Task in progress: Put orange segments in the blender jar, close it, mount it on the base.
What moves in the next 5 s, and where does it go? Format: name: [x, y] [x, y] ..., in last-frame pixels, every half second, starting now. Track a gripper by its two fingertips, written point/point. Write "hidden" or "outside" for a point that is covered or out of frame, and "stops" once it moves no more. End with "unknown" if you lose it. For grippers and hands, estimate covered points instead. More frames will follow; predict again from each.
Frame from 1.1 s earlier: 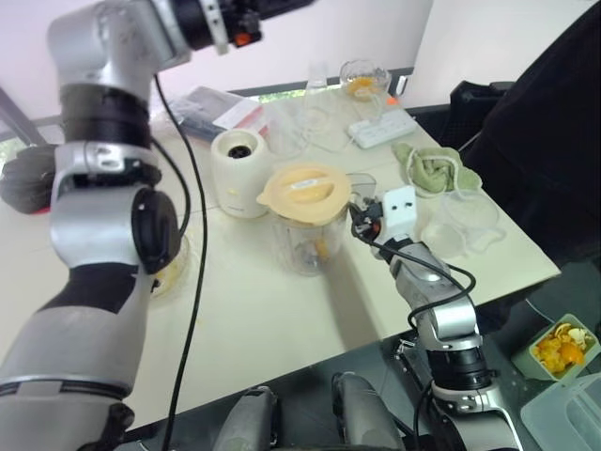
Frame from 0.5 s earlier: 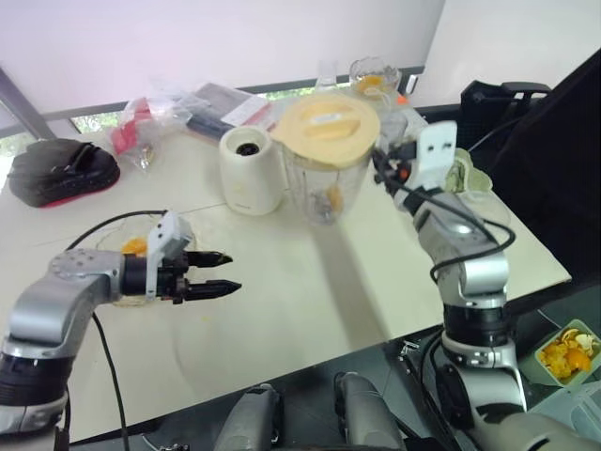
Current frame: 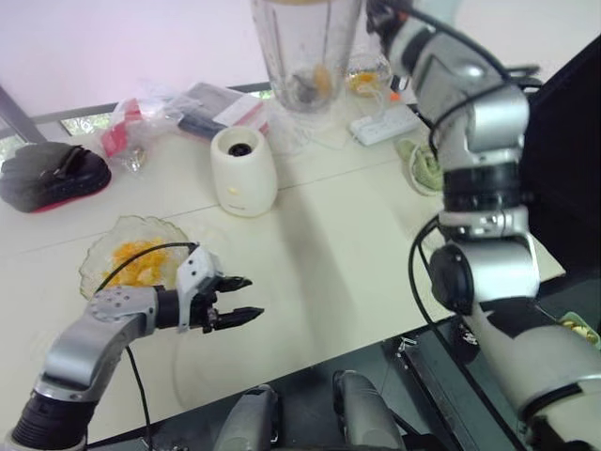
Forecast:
clear blender jar with yellow lid: [310, 31] [244, 42] [203, 53] [209, 60] [225, 75] [221, 77] [219, 78] [214, 78] [214, 79] [214, 88] [217, 90]
left gripper: [253, 282]/[265, 310] [250, 283]/[266, 308] [249, 283]/[267, 307] [251, 288]/[269, 313] [251, 291]/[270, 317] [251, 291]/[270, 316] [251, 294]/[271, 319] [250, 294]/[271, 317] [249, 297]/[271, 320] [249, 296]/[271, 319] [252, 292]/[275, 315]
right gripper: [369, 5]/[382, 1] [297, 33]/[310, 28] [258, 45]/[271, 40] [264, 54]/[277, 50] [276, 72]/[289, 67] [272, 78]/[285, 73] [270, 81]/[284, 76] [268, 82]/[281, 77] [267, 82]/[281, 78] [264, 91]/[277, 86] [269, 114]/[296, 103]

